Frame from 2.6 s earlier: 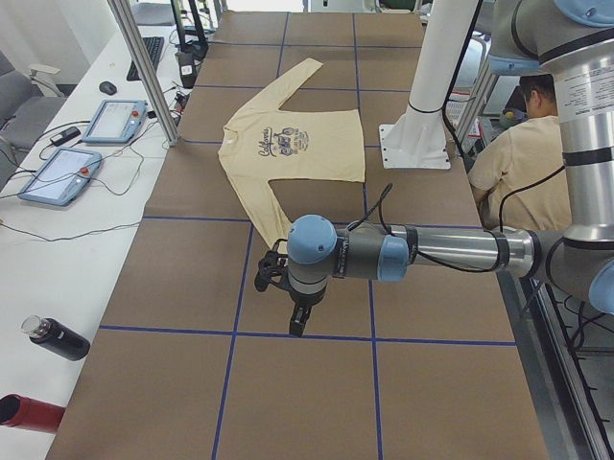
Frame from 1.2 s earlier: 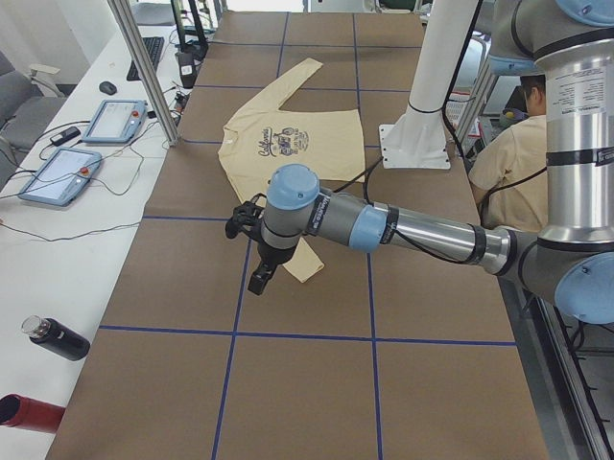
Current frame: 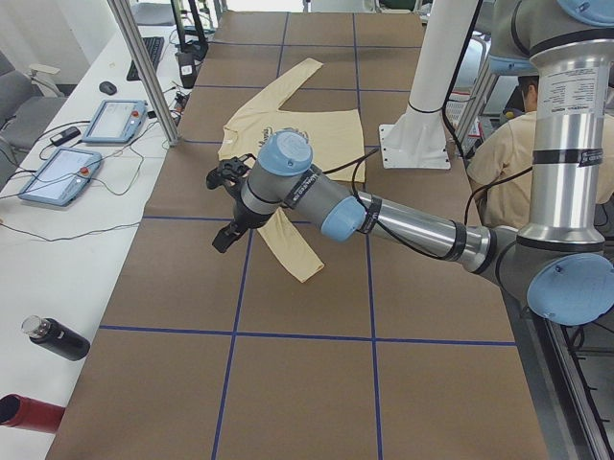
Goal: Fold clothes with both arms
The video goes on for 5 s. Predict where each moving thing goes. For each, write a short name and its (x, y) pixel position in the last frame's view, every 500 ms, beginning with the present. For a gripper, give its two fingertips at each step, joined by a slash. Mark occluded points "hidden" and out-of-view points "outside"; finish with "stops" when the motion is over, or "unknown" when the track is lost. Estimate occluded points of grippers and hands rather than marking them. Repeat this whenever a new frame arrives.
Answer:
robot's right gripper: (308, 4)/outside (307, 26)/(305, 20) (307, 51)/(306, 44) (309, 59)/(308, 53) (310, 62)/(308, 57) (309, 63)/(308, 58) (309, 64)/(308, 59) (309, 63)/(309, 61) (308, 61)/(308, 61) (302, 54)/(302, 54) (287, 49)/(287, 49)

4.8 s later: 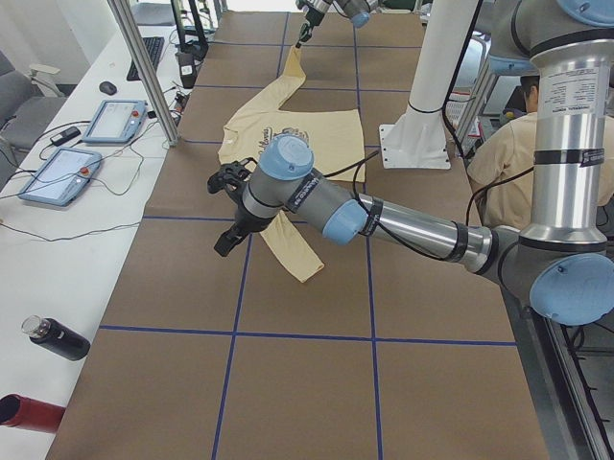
robot's left gripper: (223, 253)/(250, 231) (223, 253)/(250, 231) (223, 252)/(250, 231) (223, 253)/(250, 231) (223, 253)/(249, 231) (223, 253)/(249, 231) (223, 251)/(250, 230) (232, 250)/(257, 229) (257, 257)/(274, 234) (278, 274)/(289, 250) (287, 285)/(295, 264)
robot's right gripper: (298, 50)/(298, 49) (272, 56)/(272, 56) (250, 82)/(250, 81) (243, 115)/(243, 114) (248, 134)/(248, 134) (248, 145)/(253, 136) (245, 135)/(254, 120) (252, 100)/(256, 85) (274, 52)/(272, 40) (291, 27)/(287, 16) (299, 19)/(295, 10)

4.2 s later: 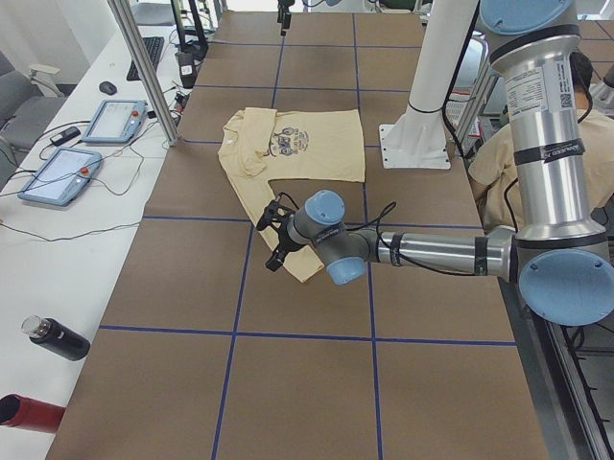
yellow long-sleeve shirt: (285, 161) (285, 161) (285, 161) (285, 161) (285, 161) (285, 161) (285, 160) (286, 157) (286, 153) (286, 148) (286, 147)
robot's left gripper: (267, 263)/(281, 239) (283, 280)/(292, 258) (291, 285)/(298, 266) (295, 285)/(302, 269) (299, 282)/(304, 270) (302, 275)/(302, 275) (301, 259)/(301, 259) (290, 215)/(290, 214) (271, 148)/(271, 148) (260, 104)/(260, 103) (257, 86)/(257, 86)
robot's right gripper: (282, 39)/(279, 27) (296, 22)/(292, 12) stops

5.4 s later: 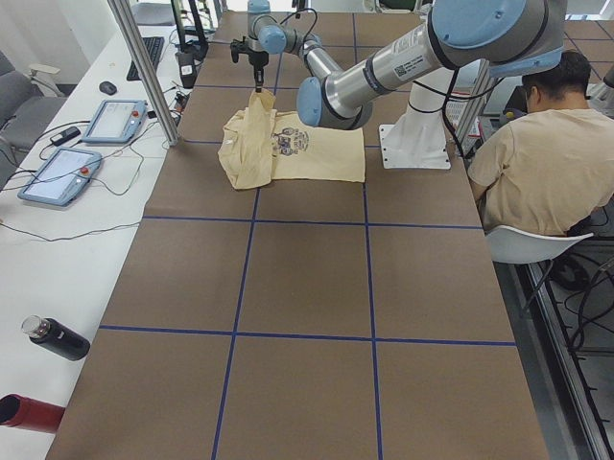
robot's left gripper: (259, 92)/(259, 92) (264, 94)/(263, 87) (266, 91)/(266, 76) (276, 117)/(281, 101) (295, 150)/(303, 133) (327, 178)/(331, 160) (355, 184)/(356, 168) (363, 182)/(364, 173) (363, 181)/(363, 174) (361, 178)/(361, 178) (359, 174)/(359, 174)
robot's right gripper: (297, 20)/(294, 11) (298, 20)/(294, 11) (296, 21)/(293, 12) (304, 42)/(303, 34) (328, 74)/(328, 65) (341, 87)/(341, 77) (342, 88)/(341, 78) stops

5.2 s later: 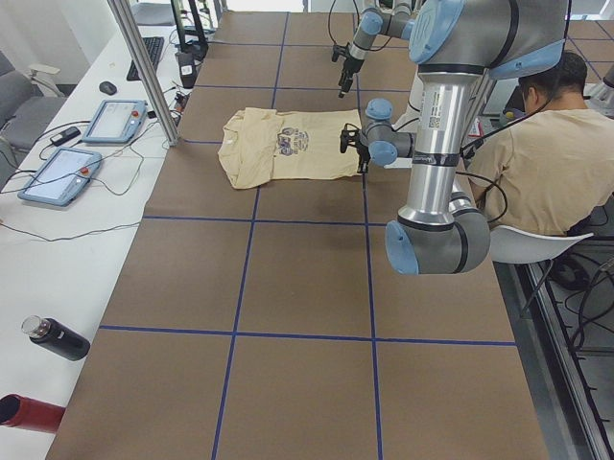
yellow long-sleeve shirt: (289, 146) (289, 146) (289, 146) (289, 146) (289, 146) (289, 146) (289, 146) (294, 144) (304, 140) (315, 136) (311, 138)
robot's left gripper: (359, 172)/(359, 172) (360, 169)/(360, 169) (360, 169)/(360, 169) (360, 170)/(360, 170) (360, 169)/(360, 169) (360, 169)/(360, 169) (360, 169)/(360, 169) (361, 166)/(361, 166) (372, 143)/(372, 143) (385, 127)/(385, 127) (368, 138)/(368, 137)
robot's right gripper: (340, 98)/(340, 87) (346, 111)/(346, 101) (351, 113)/(351, 107) (353, 113)/(352, 108) (354, 114)/(354, 109) (355, 115)/(355, 110) (355, 114)/(355, 112) (354, 110)/(354, 109) (361, 83)/(361, 83) (378, 64)/(378, 64) (361, 78)/(361, 78)

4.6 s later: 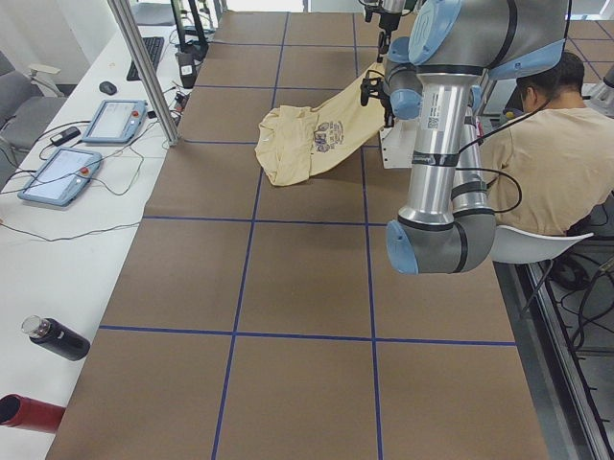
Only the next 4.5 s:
yellow long-sleeve shirt: (318, 135) (309, 139) (303, 141) (300, 142) (297, 143) (294, 144) stops
robot's left gripper: (386, 127)/(386, 127) (358, 140)/(358, 140) (322, 143)/(322, 143) (301, 141)/(301, 141) (286, 148)/(286, 148) (271, 162)/(271, 162) (263, 169)/(263, 168) (259, 169)/(259, 168) (259, 169)/(262, 157) (290, 174)/(295, 156)
robot's right gripper: (378, 64)/(378, 63) (353, 81)/(353, 81) (321, 79)/(321, 79) (301, 81)/(301, 81) (289, 85)/(289, 85) (279, 101)/(279, 101) (274, 100)/(274, 100) (272, 98)/(272, 98) (270, 98)/(272, 91) (271, 93)/(274, 81)

